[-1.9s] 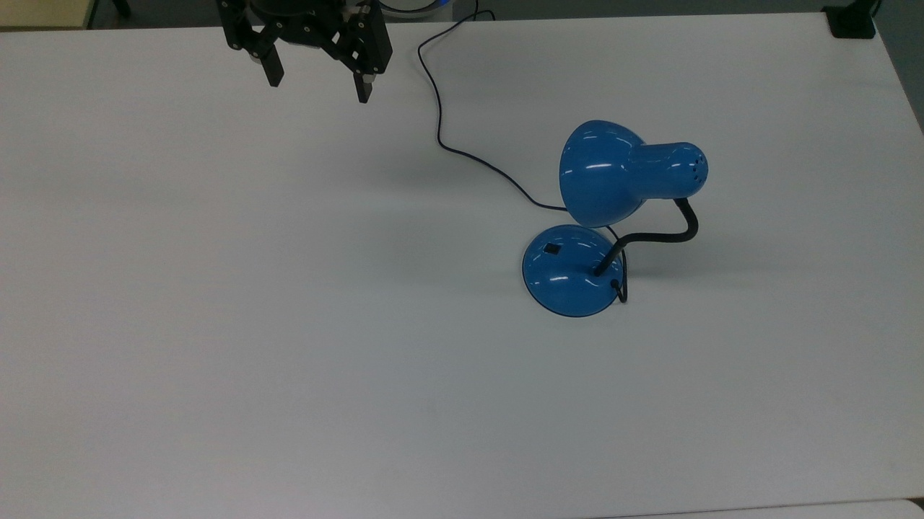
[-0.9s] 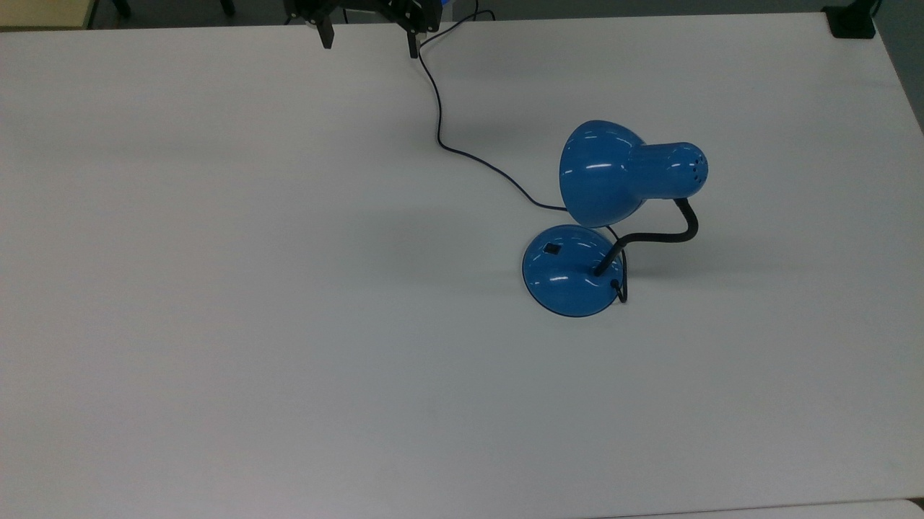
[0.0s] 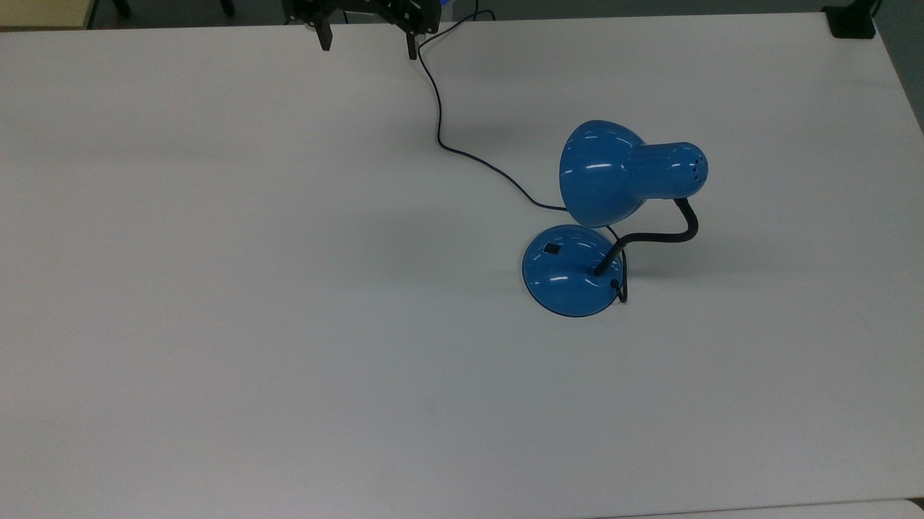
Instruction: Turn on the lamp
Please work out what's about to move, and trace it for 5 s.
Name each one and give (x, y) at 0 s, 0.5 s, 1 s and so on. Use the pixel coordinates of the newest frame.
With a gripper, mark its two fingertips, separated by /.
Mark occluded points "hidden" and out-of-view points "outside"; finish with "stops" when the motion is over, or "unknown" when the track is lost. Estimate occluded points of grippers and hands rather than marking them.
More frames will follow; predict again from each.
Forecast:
gripper: (333, 45)/(410, 54) (331, 48)/(407, 58) (335, 56)/(403, 64) (365, 73)/(366, 73) (392, 127)/(393, 127) (422, 152)/(423, 153) (488, 196)/(489, 196) (534, 213)/(534, 213) (531, 220)/(531, 220) (501, 215)/(502, 214) (470, 230)/(474, 224)

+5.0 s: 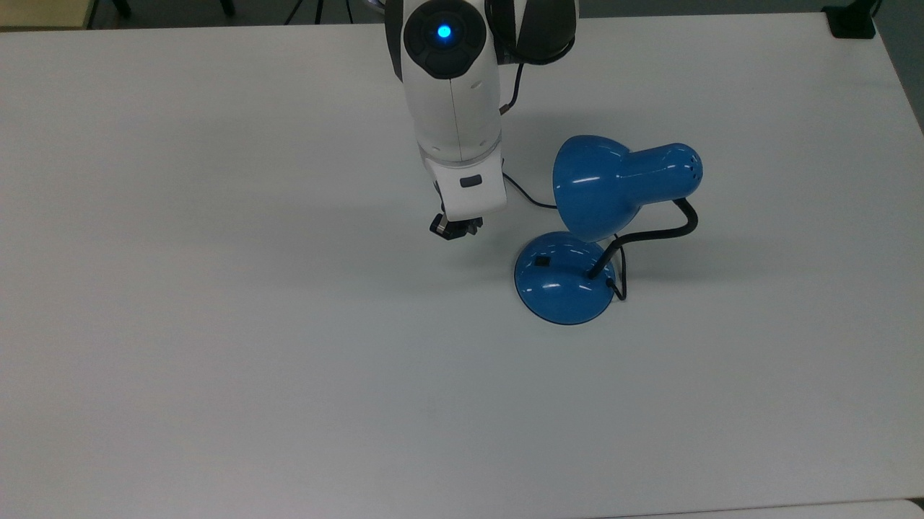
gripper: (469, 229)/(473, 223) (490, 238)/(490, 238) (499, 238)/(499, 237) (519, 243)/(519, 243) (535, 255)/(535, 254) (544, 261)/(544, 260) (547, 262)/(547, 261) (548, 263)/(548, 262) (550, 263)/(550, 263) (539, 240)/(539, 240) (451, 173)/(452, 172)

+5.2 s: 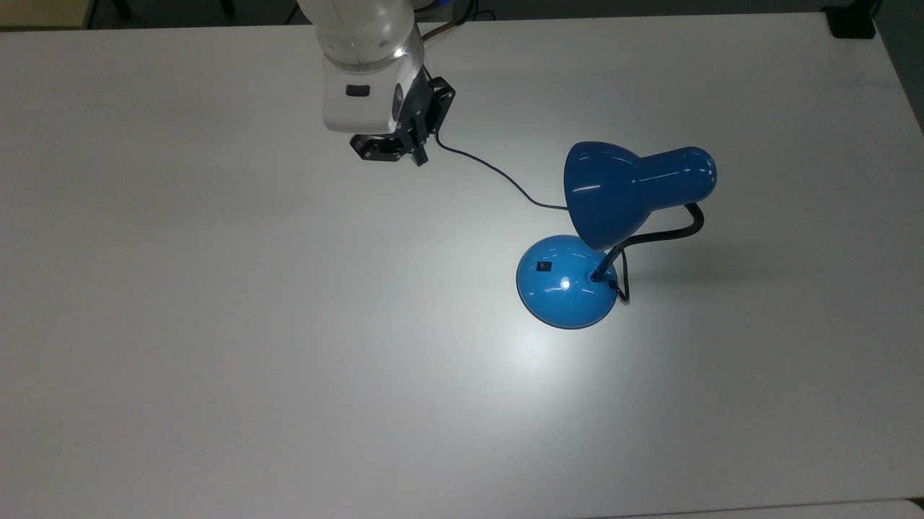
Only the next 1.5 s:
gripper: (417, 159)/(419, 157) (322, 110)/(381, 112) (313, 87)/(386, 101) (307, 80)/(380, 92)

